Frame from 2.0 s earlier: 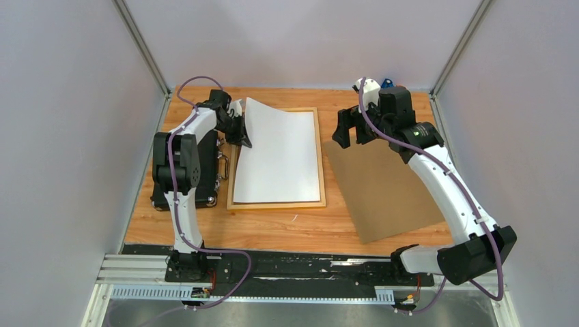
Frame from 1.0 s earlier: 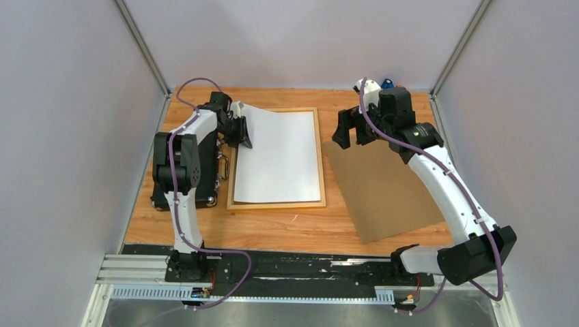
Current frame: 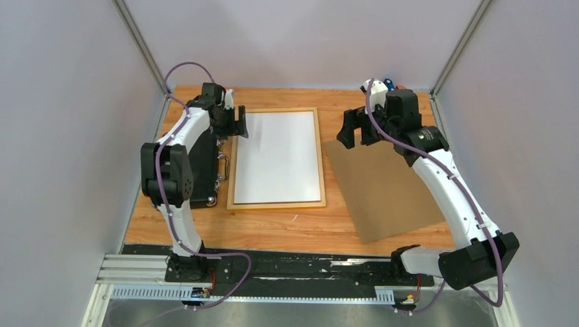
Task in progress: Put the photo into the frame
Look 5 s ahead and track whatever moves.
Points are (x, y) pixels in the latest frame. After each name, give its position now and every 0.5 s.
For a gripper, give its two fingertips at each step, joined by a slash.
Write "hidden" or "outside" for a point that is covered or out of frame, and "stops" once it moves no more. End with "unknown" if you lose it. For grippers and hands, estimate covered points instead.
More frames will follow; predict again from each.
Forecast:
robot's left gripper: (229, 138)/(248, 136) (237, 136)/(258, 138) (284, 152)/(302, 165) (316, 156)/(331, 174) (339, 175)/(356, 187) (335, 186)/(354, 193) (336, 183)/(356, 189) (335, 174)/(355, 179) (336, 172)/(355, 176) (339, 180)/(358, 182) (340, 181)/(359, 182)
robot's right gripper: (338, 137)/(361, 129) (352, 142)/(378, 137) (379, 149)/(407, 149) (384, 151)/(411, 152) (399, 162)/(424, 168) (405, 170)/(429, 176) (407, 168)/(431, 173) (409, 167)/(431, 171) (408, 168)/(430, 172) (408, 168)/(429, 171) (406, 166)/(425, 169)

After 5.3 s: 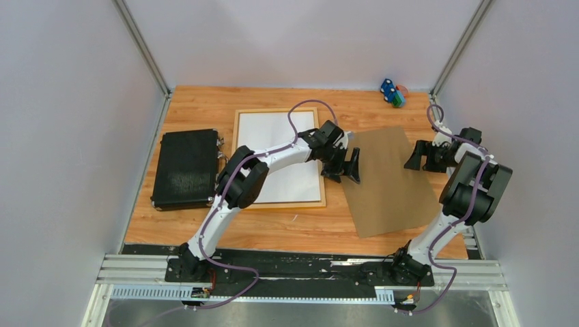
brown backing board: (385, 180) (384, 181) (382, 169) (377, 159) (364, 157) (353, 155) (341, 156) (327, 160) (330, 167) (336, 176) (344, 181)
robot's left gripper: (339, 181)/(358, 181) (335, 180)/(354, 181) (333, 179)/(352, 180) (333, 179)/(352, 180) (326, 175)/(344, 176) (306, 149)/(324, 148) (314, 132)/(330, 125) (314, 140)/(328, 127) (313, 142)/(326, 130) (313, 155)/(325, 145) (319, 166)/(332, 157)
robot's right gripper: (404, 166)/(421, 168) (403, 169)/(417, 170) (404, 154)/(418, 153) (387, 139)/(402, 133) (365, 143)/(377, 133) (350, 150)/(360, 142) (338, 151)/(347, 141) (335, 152)/(344, 143) (335, 155)/(344, 146) (351, 174)/(363, 170) (376, 179)/(389, 182)

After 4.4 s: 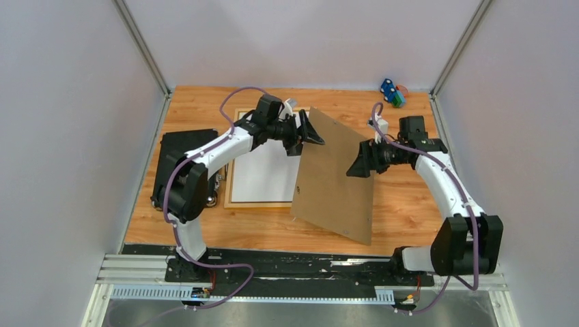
brown backing board: (335, 175) (343, 180) (351, 184) (352, 182) (351, 181) (351, 180) (343, 165) (317, 148) (277, 140) (258, 143) (259, 145)
robot's left gripper: (312, 153)/(325, 143) (319, 166)/(332, 157) (320, 168)/(333, 159) (329, 164)/(338, 156) (331, 168)/(337, 164) (332, 167)/(332, 167) (322, 159)/(322, 159) (299, 132)/(299, 132) (255, 129)/(255, 129) (233, 134)/(233, 134) (234, 132)/(234, 132)
robot's right gripper: (347, 173)/(359, 168) (375, 178)/(388, 180) (385, 181)/(397, 185) (383, 179)/(394, 183) (383, 178)/(392, 183) (382, 178)/(392, 183) (385, 172)/(396, 177) (387, 156)/(398, 159) (358, 148)/(372, 145) (327, 145)/(341, 142) (317, 145)/(330, 144)

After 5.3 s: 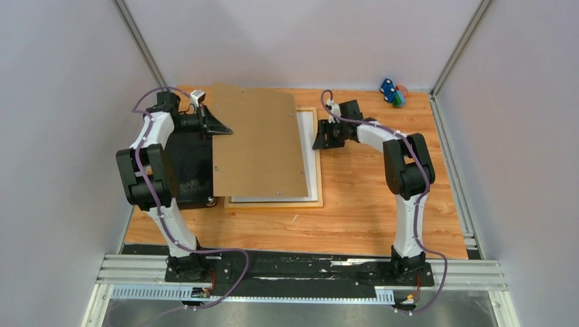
white photo sheet: (274, 156) (274, 156) (274, 156) (275, 157) (288, 163) (305, 169) stops
wooden picture frame: (274, 157) (274, 157) (274, 157) (275, 158) (288, 165) (305, 171) stops
brown backing board: (259, 143) (257, 146) (257, 145) (257, 146) (266, 149) (292, 150) (307, 148) (302, 157) (303, 162) (305, 165) (307, 167)
robot's left gripper: (232, 131)/(232, 131) (231, 135)/(231, 135) (231, 135)/(231, 135) (231, 134)/(231, 134) (239, 139)/(239, 139) (265, 141)/(265, 141) (278, 140)/(278, 140) (276, 149)/(276, 149) (277, 153)/(277, 153) (282, 154)/(282, 154) (282, 156)/(282, 156)
robot's right gripper: (315, 147)/(325, 147) (315, 147)/(323, 147) (313, 147)/(320, 147) (315, 147)/(318, 147) (327, 151)/(330, 151) (344, 158)/(347, 158) (347, 161)/(352, 162) (348, 159)/(358, 160) (356, 152)/(370, 155) (362, 151)/(376, 155) (361, 151)/(375, 155)

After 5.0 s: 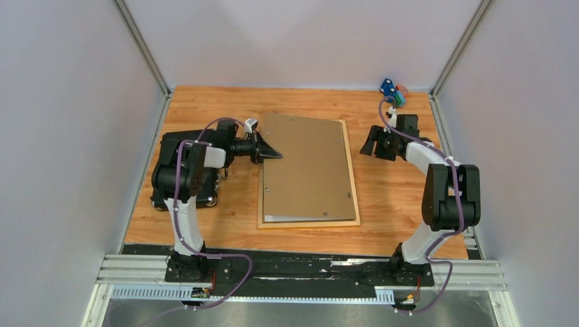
robot's left gripper: (282, 156)/(282, 156) (283, 155)/(283, 155) (283, 154)/(283, 154) (283, 154)/(283, 154) (283, 156)/(283, 156) (284, 156)/(284, 156) (283, 160)/(284, 159) (277, 168)/(285, 156) stops

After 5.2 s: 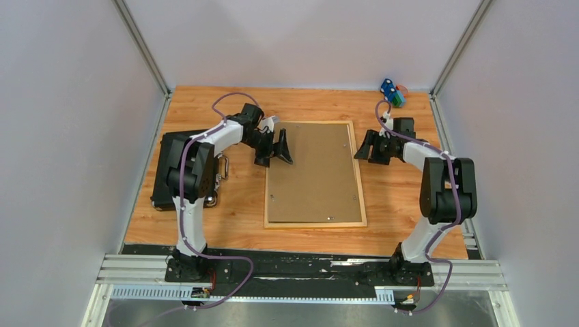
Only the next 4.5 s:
robot's left gripper: (276, 167)/(292, 163) (276, 167)/(294, 165) (276, 166)/(294, 166) (275, 166)/(294, 167) (272, 164)/(291, 167) (269, 161)/(289, 164) (263, 155)/(283, 161) (253, 146)/(274, 155) (255, 140)/(276, 150) (262, 159)/(275, 165)
robot's right gripper: (355, 156)/(367, 160) (347, 160)/(359, 163) (346, 160)/(358, 163) (346, 160)/(358, 163) (345, 160)/(356, 163) (345, 160)/(356, 163) (344, 160)/(356, 163) (347, 151)/(363, 151) stops

